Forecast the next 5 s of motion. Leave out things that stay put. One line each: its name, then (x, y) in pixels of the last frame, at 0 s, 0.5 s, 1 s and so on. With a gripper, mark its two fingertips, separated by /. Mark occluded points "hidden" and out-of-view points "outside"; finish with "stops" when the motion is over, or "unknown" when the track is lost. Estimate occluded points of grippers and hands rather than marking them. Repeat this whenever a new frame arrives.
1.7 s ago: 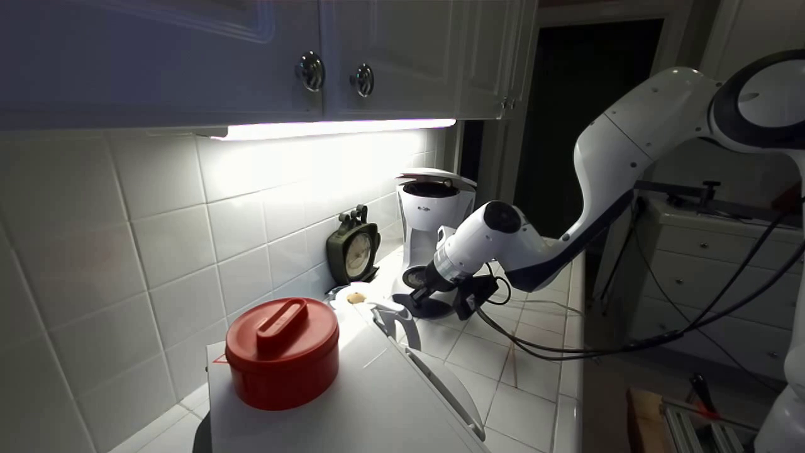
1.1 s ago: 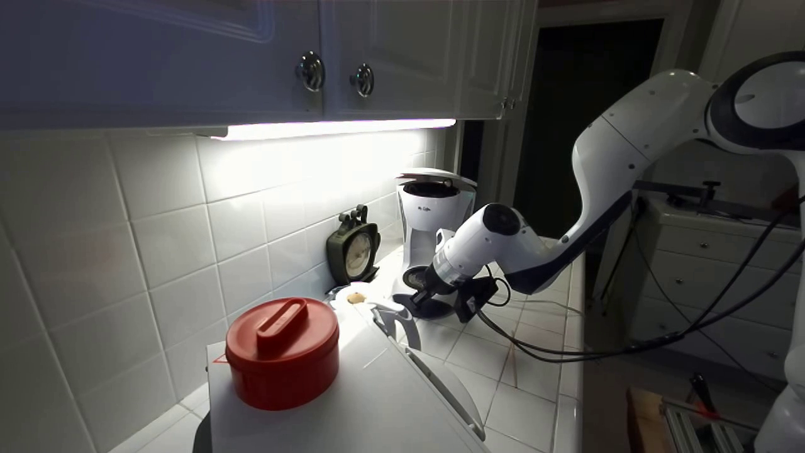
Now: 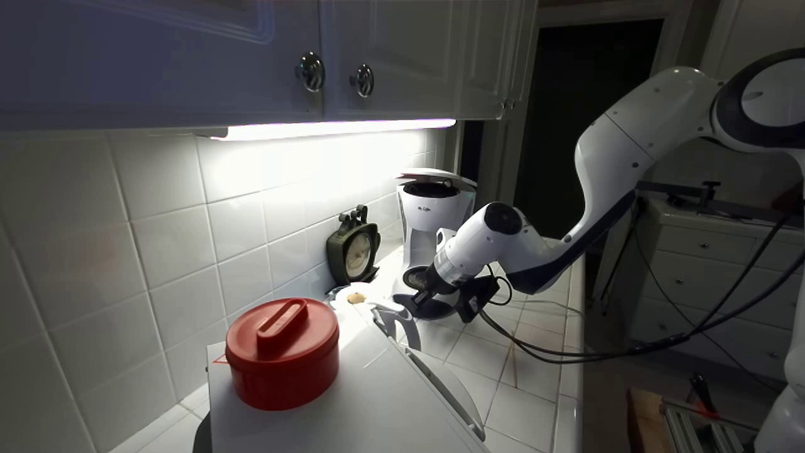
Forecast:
gripper: (415, 305)/(414, 305) (415, 304)/(415, 305) (416, 304)/(416, 305) (423, 305)/(422, 306) (428, 306)/(427, 306) (433, 310)/(433, 311) (434, 302)/(434, 303) stops

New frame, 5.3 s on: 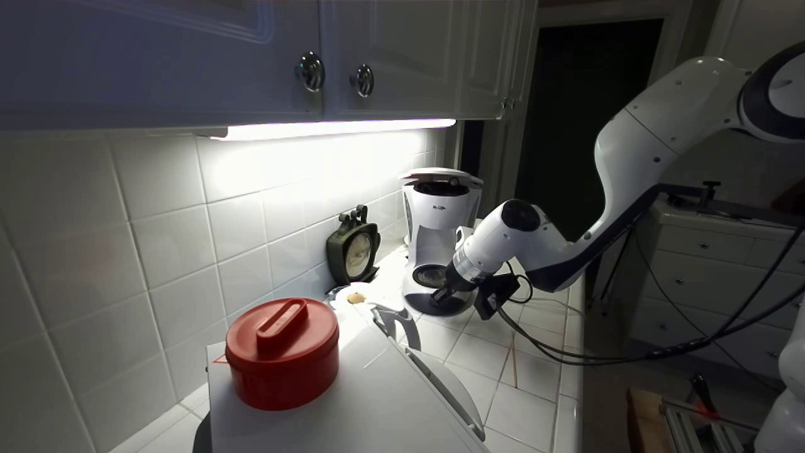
gripper: (435, 302)/(435, 303) (433, 303)/(432, 303) (433, 302)/(432, 303) (435, 302)/(435, 302) (436, 301)/(436, 302) (433, 299)/(432, 299) (436, 298)/(428, 305) (439, 295)/(421, 310) (429, 301)/(422, 308) (431, 303)/(425, 308) (438, 300)/(422, 314)

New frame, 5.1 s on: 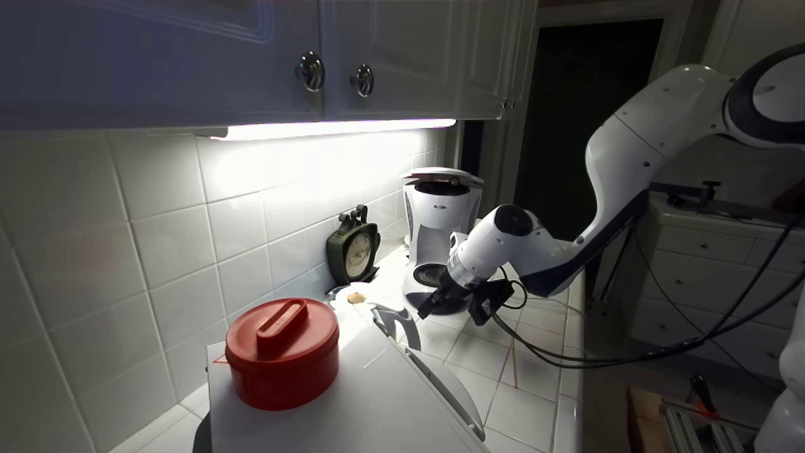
gripper: (440, 299)/(421, 316) (438, 299)/(421, 314) (431, 301)/(425, 306) (427, 302)/(427, 302) (430, 301)/(430, 301) (430, 300)/(430, 301) (434, 299)/(434, 299) (434, 301)/(424, 307) (443, 297)/(420, 312) (456, 288)/(433, 305) (477, 274)/(457, 293)

